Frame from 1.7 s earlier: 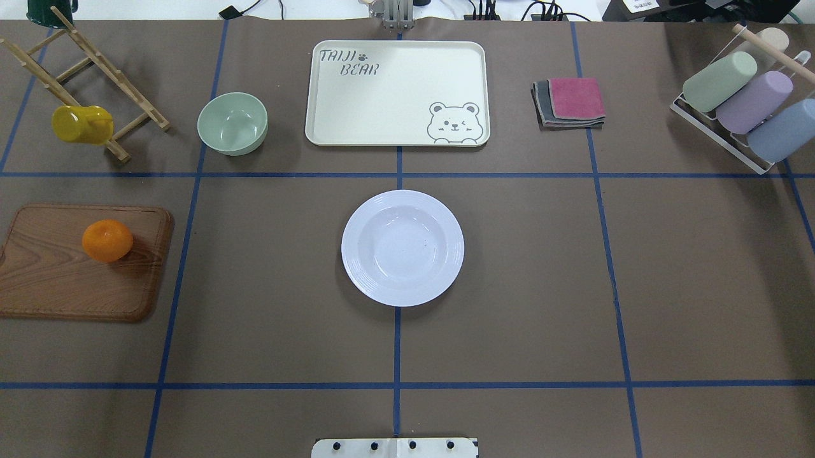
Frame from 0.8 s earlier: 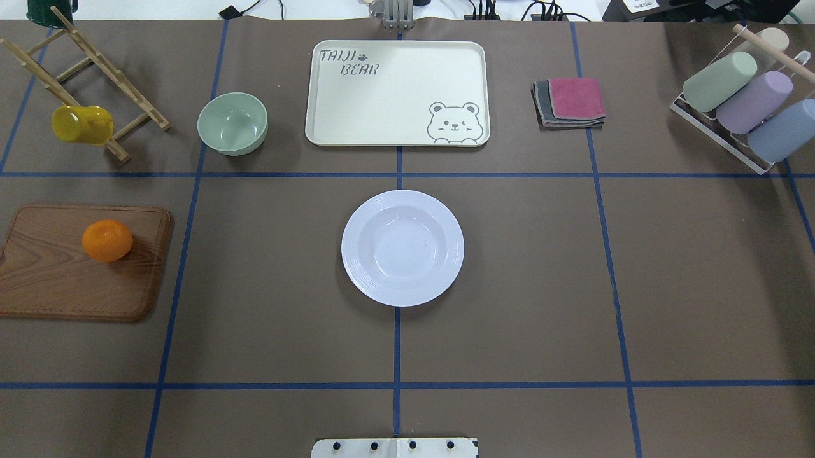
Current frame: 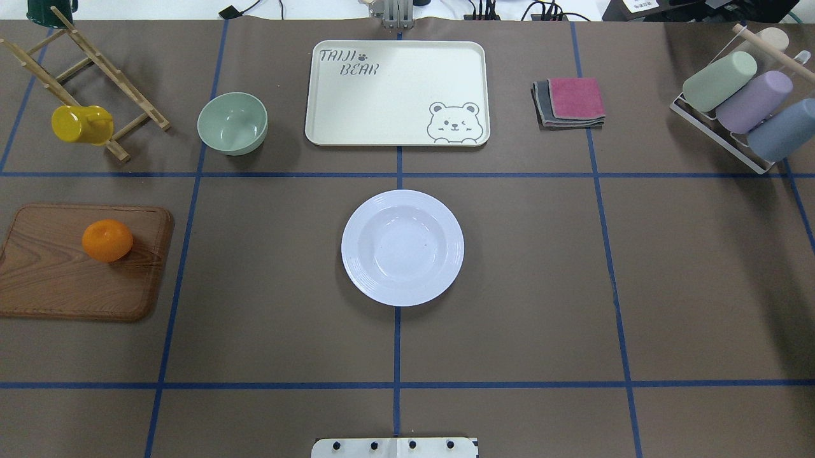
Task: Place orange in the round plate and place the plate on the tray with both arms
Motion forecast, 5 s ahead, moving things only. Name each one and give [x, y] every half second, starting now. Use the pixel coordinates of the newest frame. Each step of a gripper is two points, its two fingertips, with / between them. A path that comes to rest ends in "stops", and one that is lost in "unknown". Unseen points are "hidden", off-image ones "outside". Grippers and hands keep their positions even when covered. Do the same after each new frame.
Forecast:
orange: [107, 240] [107, 240] [107, 240] [107, 240] [106, 240] [135, 228] [192, 209] [303, 198] [381, 200] [402, 240] [409, 254]
robot's left gripper: outside [17, 191]/[66, 204] [67, 209]/[112, 223] [88, 221]/[131, 234] [90, 227]/[133, 240] [105, 224]/[141, 235] [190, 192]/[229, 197] [316, 181]/[355, 178] [379, 215]/[418, 211] [389, 241]/[428, 239] [365, 219]/[413, 219]
robot's right gripper: outside [808, 173]/outside [807, 173]/outside [807, 174]/outside [807, 174]/outside [807, 174]/outside [806, 174]/outside [803, 173]/outside [802, 174]/outside [802, 173]/outside [790, 163]/outside

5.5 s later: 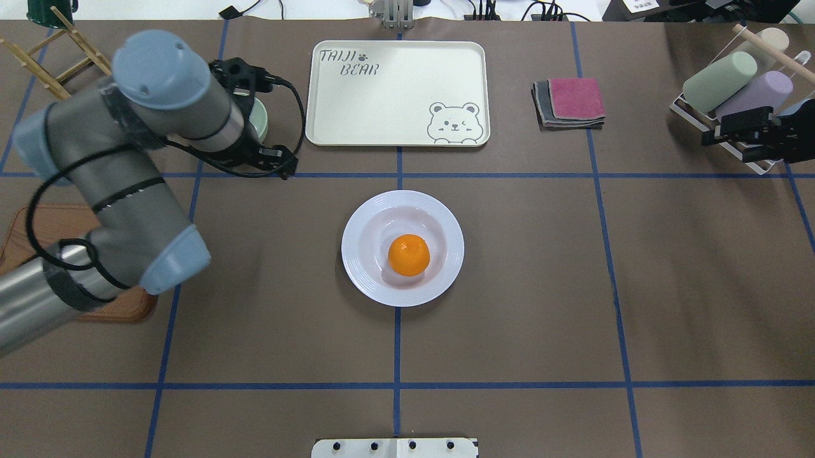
orange: [409, 254] [409, 254] [409, 254] [409, 254] [409, 254] [409, 254] [408, 252] [399, 224] [383, 212] [388, 160] [397, 93]
white round plate: [402, 248] [402, 248] [402, 248] [402, 248] [402, 248] [402, 248] [402, 247] [398, 234] [400, 226] [400, 175] [399, 115]
robot's left gripper: [232, 163]/[281, 173] [37, 110]/[86, 130] outside outside outside outside outside outside outside outside outside
robot's right gripper: [702, 140]/[741, 156] [616, 148]/[647, 178] [540, 188]/[565, 222] [482, 247]/[502, 280] [448, 254]/[468, 286] [442, 254]/[463, 282] [441, 247]/[456, 265] [441, 243]/[445, 249] [447, 219]/[449, 221] [448, 157]/[449, 159] [438, 96]/[439, 98]

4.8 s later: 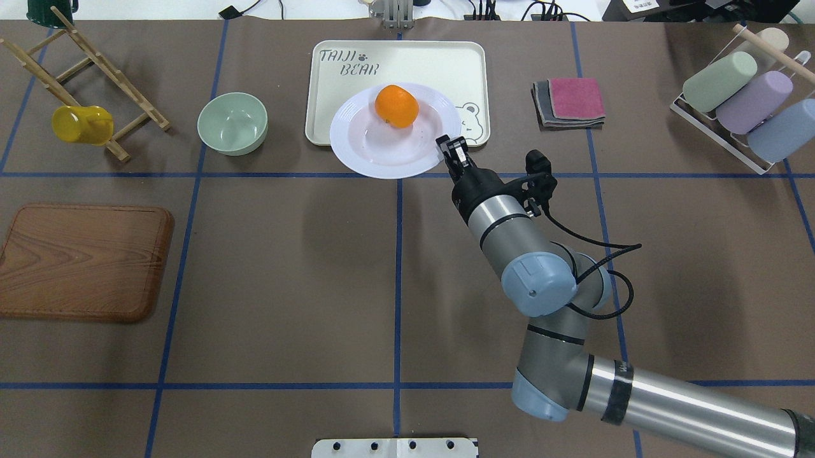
orange: [396, 106] [398, 77] [391, 71] [406, 73] stops
white round plate: [396, 131] [403, 93] stops
robot's right gripper: [439, 119]/[439, 121] [440, 86]/[441, 88] [428, 92]/[440, 113] [462, 124]/[502, 139] [580, 107]/[629, 103] [756, 102]/[807, 88] outside outside outside stops

